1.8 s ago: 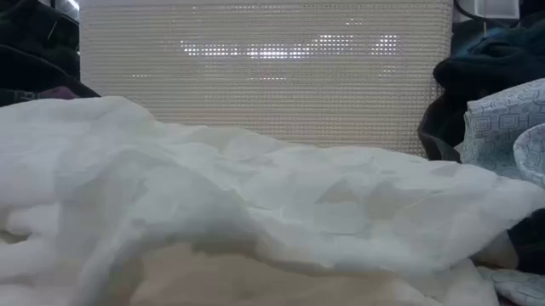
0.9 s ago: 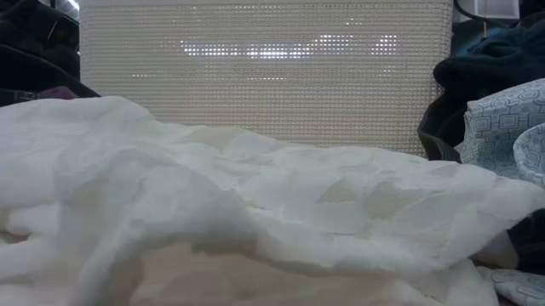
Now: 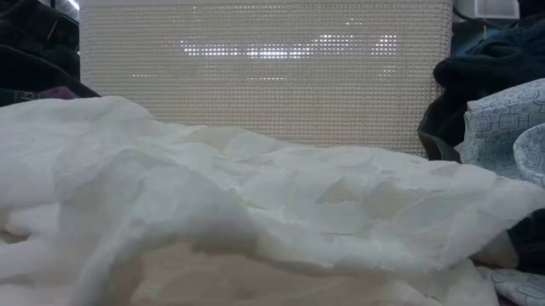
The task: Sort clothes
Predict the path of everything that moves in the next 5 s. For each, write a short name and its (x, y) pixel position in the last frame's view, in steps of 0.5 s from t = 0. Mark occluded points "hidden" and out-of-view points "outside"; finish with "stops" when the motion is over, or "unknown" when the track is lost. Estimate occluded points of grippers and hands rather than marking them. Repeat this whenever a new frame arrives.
black garment with tag string: (41, 38) (41, 38) (41, 38) (48, 36) (45, 22) (43, 5) hidden hidden hidden hidden hidden

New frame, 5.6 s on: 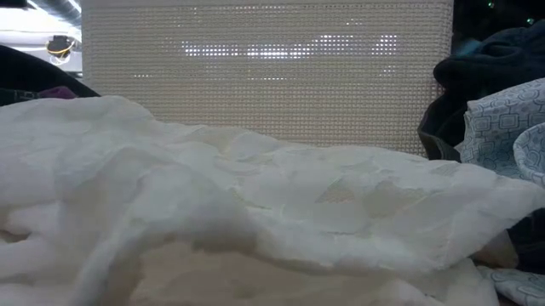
white sheer garment: (234, 217) (234, 217) (230, 218) (230, 215) (231, 216) (225, 213) (188, 189) (138, 147) (123, 72) (120, 24) hidden
dark garment with purple and teal: (34, 89) (34, 89) (38, 93) (34, 93) (32, 94) (40, 77) (72, 19) hidden hidden (272, 242) (272, 242)
black garment: hidden hidden hidden hidden hidden hidden hidden hidden (85, 194) (94, 190) (98, 189)

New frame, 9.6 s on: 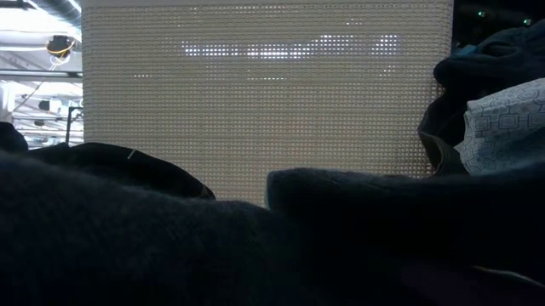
black garment: (98, 189) (98, 189) (98, 189) (91, 187) (76, 183) (68, 118) (68, 34) hidden hidden hidden hidden

